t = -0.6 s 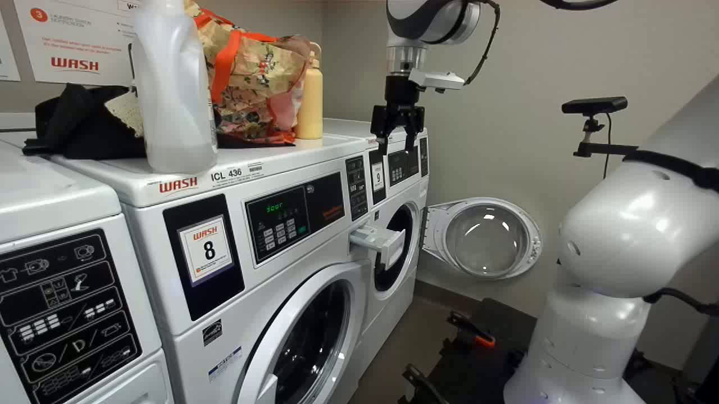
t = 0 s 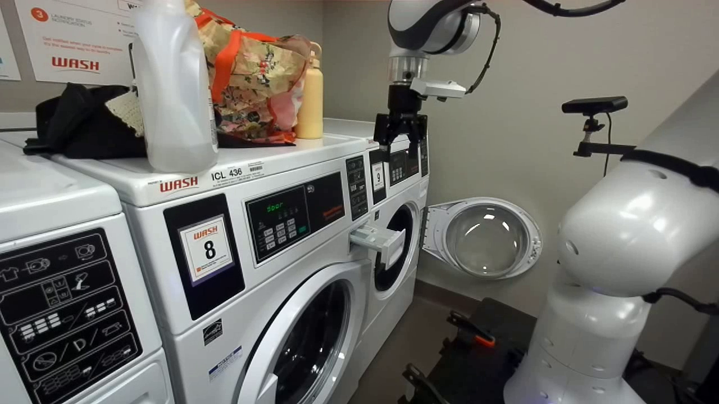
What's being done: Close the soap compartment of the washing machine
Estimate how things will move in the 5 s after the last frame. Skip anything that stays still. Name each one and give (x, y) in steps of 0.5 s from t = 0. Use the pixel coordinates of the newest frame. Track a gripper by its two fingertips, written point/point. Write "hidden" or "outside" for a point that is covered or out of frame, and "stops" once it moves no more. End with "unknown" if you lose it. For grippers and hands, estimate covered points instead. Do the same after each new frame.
white soap drawer: (376, 240) (376, 240) (376, 240) (375, 240) (374, 240) (372, 240) (368, 240) (365, 240) (360, 240) stops
gripper: (409, 158)/(385, 161) (427, 188)/(400, 189) (423, 216)/(393, 213) (424, 240)/(394, 236) (433, 250)/(402, 244) (434, 258)/(404, 251) (430, 263)/(401, 255) (420, 263)/(392, 255) (405, 258)/(379, 250) (390, 256)/(364, 247) (386, 254)/(362, 244)

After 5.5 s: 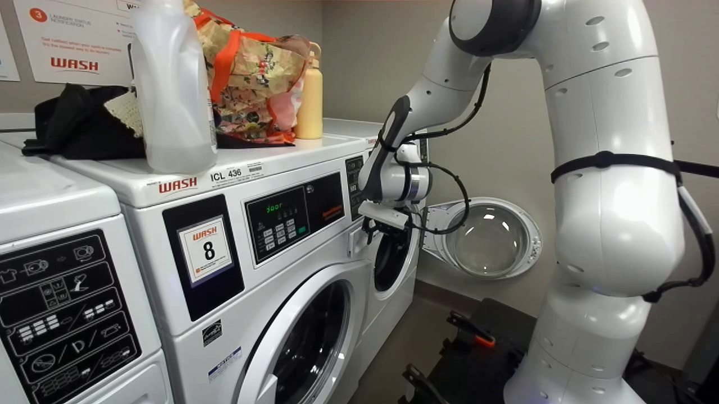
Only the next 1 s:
gripper: (395, 253)/(371, 244) (407, 239)/(380, 231) (410, 203)/(379, 201)

